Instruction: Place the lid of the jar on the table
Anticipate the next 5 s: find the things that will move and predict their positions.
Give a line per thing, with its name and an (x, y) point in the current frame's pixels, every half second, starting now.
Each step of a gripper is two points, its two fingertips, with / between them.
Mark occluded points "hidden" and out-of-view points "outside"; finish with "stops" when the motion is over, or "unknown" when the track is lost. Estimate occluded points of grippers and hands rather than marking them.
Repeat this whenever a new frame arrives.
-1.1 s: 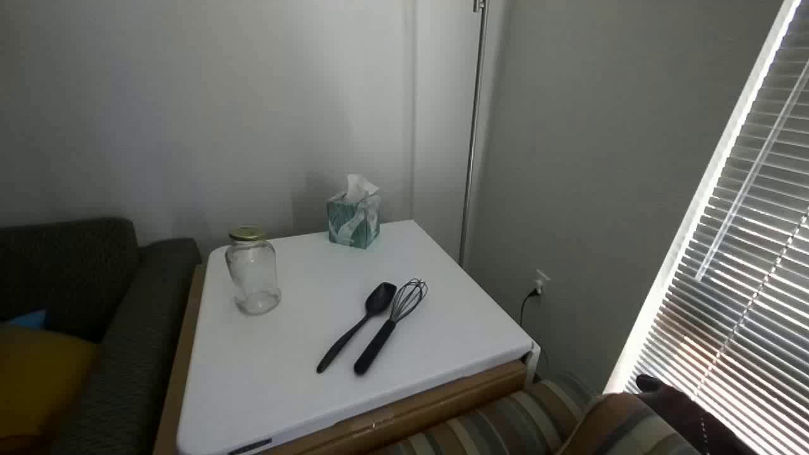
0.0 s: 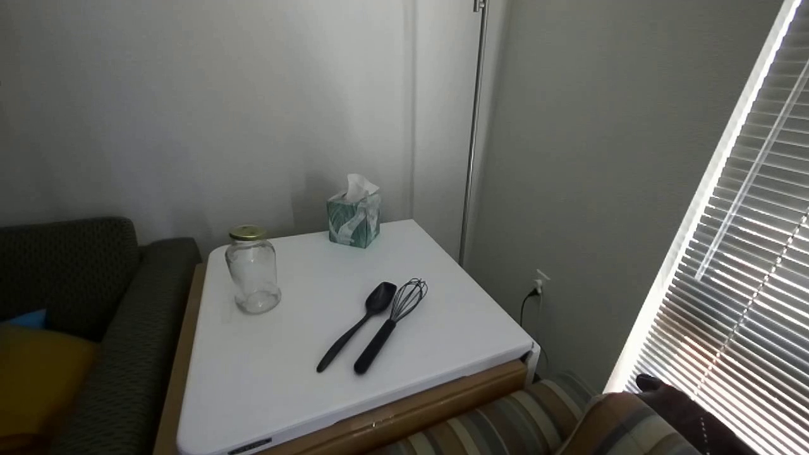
gripper: outside (137, 80)/(92, 86) (211, 126)/(160, 128) (237, 142)/(189, 145) (229, 165)/(182, 163) (230, 199)/(182, 190) (258, 211)/(213, 205) (274, 220)/(230, 216) (276, 221)/(232, 218) (272, 234)/(227, 230) (267, 236)/(233, 233)

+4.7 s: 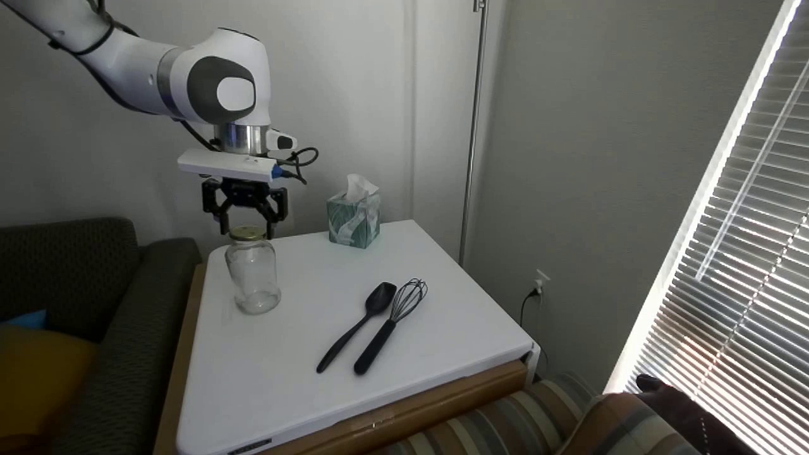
gold jar lid: (248, 234) (245, 228) (252, 212) (288, 206) (301, 258) (279, 310) (260, 346) (260, 363) (260, 375) stops
gripper: (271, 236)/(229, 232) (266, 233)/(231, 230) (269, 215)/(235, 213) (307, 204)/(274, 203) (328, 260)/(300, 253) (299, 319)/(274, 305) (275, 360)/(259, 337) (269, 389)/(261, 360) (270, 388)/(264, 352) (290, 344)/(278, 307) (274, 215)/(244, 193)

